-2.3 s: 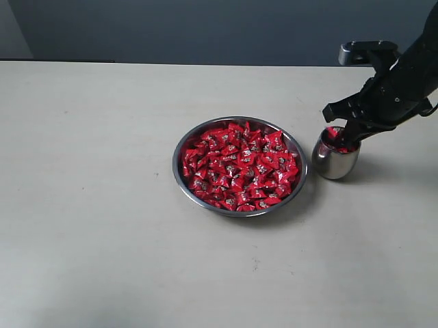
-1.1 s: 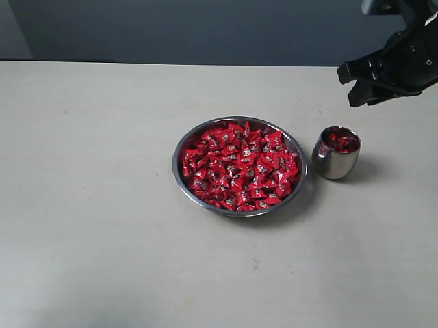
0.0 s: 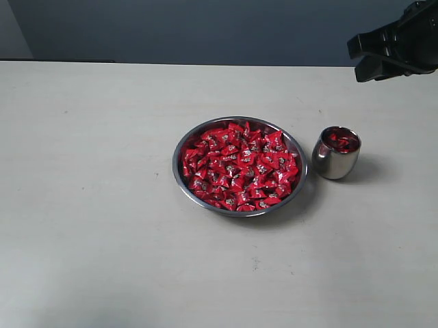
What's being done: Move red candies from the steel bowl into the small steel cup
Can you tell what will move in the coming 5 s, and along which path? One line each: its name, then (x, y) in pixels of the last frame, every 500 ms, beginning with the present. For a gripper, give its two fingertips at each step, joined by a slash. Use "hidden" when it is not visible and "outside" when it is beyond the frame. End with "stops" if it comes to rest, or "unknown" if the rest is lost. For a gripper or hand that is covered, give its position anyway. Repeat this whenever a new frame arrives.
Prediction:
red wrapped candy: (227, 159) (227, 159) (227, 159) (227, 159) (227, 159) (227, 143) (273, 113) (340, 106) (340, 130) (340, 142) (340, 142)
robot's right gripper: (356, 75)/(374, 74) (325, 92)/(341, 91) (243, 141)/(257, 135) (212, 164)/(225, 157) (202, 166)/(226, 156) (215, 168)/(216, 168) (297, 87)/(297, 87) (339, 114)/(339, 114) (345, 130)/(347, 130) (330, 128)/(349, 130) (248, 166)/(265, 164)

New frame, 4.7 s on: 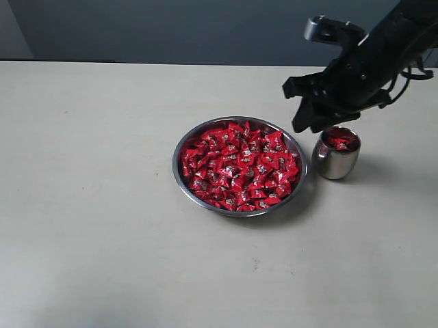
red wrapped candy: (238, 184) (238, 184) (240, 184) (239, 185) (259, 156) (329, 117) (343, 114) (343, 124) (341, 132) (335, 136) (335, 139)
robot's right gripper: (295, 127)/(313, 128) (230, 178)/(247, 175) (229, 190)/(253, 183) (227, 186)/(242, 183) (248, 158)/(249, 158) (338, 109)/(339, 109) (347, 108)/(348, 108) (346, 123)/(346, 123) (344, 127)/(345, 127) (336, 133)/(337, 133) (329, 131)/(345, 132)

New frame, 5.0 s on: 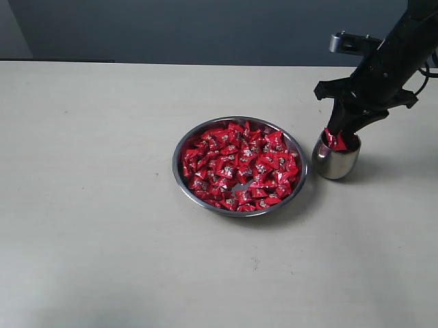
red wrapped candy: (243, 197) (243, 197) (243, 197) (243, 197) (243, 197) (243, 197) (243, 197) (243, 197) (241, 190) (265, 148) (332, 122)
robot's right gripper: (329, 131)/(345, 132) (315, 96)/(330, 98) (236, 157)/(250, 154) (207, 195)/(232, 187) (210, 191)/(236, 186) (218, 184)/(219, 184) (220, 165)/(221, 165) (218, 203)/(239, 198) (238, 203)/(240, 202) (250, 167)/(251, 167) (348, 111)/(348, 111)

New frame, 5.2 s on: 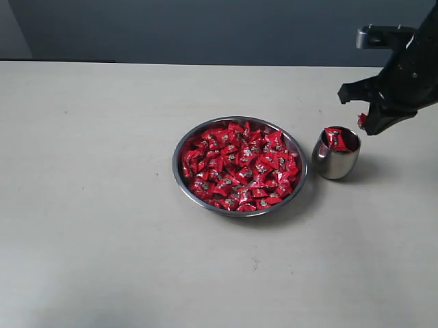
red wrapped candy: (364, 122) (345, 133) (348, 133) (346, 140) (350, 142) stops
red wrapped candy: (224, 186) (224, 186) (224, 186) (224, 186) (224, 186) (224, 186) (224, 186) (225, 187) (226, 189) (247, 155) (321, 98)
robot's right gripper: (367, 130)/(368, 130) (346, 140)/(347, 140) (353, 139)/(353, 139) (350, 139)/(355, 139) (355, 112)/(378, 109) (295, 103)/(315, 105) (219, 170)/(239, 166) (212, 190)/(237, 182) (223, 188)/(224, 188) (234, 154)/(234, 154) (323, 94)/(323, 94)

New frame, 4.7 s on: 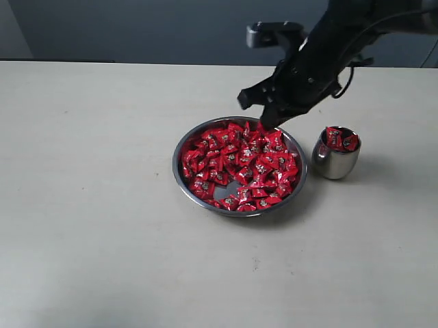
red wrapped candy: (263, 128) (349, 114) (344, 133) (338, 141) stops
red wrapped candy: (216, 165) (216, 165) (216, 165) (216, 165) (216, 165) (216, 165) (216, 165) hidden (217, 163) (249, 124) (290, 114)
robot's right gripper: (264, 126)/(264, 126) (357, 108)/(357, 108) (343, 134)/(343, 134) (332, 138)/(349, 139) (340, 114)/(356, 114) (301, 120)/(316, 121) (230, 149)/(252, 145) (206, 178)/(225, 174) (216, 174)/(217, 174) (234, 136)/(235, 136) (338, 93)/(339, 93)

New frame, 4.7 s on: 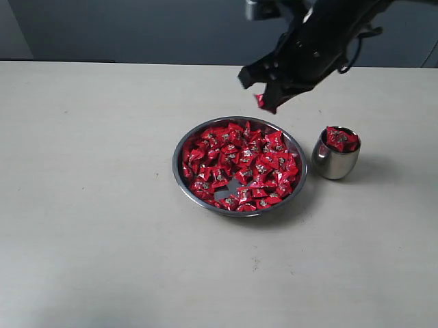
red wrapped candy: (266, 104) (303, 119) (340, 134) (340, 140) (344, 138) stops
robot's right gripper: (262, 108)/(263, 108) (354, 114)/(355, 114) (346, 135)/(347, 135) (335, 141)/(351, 142) (343, 123)/(360, 123) (353, 94)/(370, 94) (416, 39)/(416, 39) outside outside outside outside

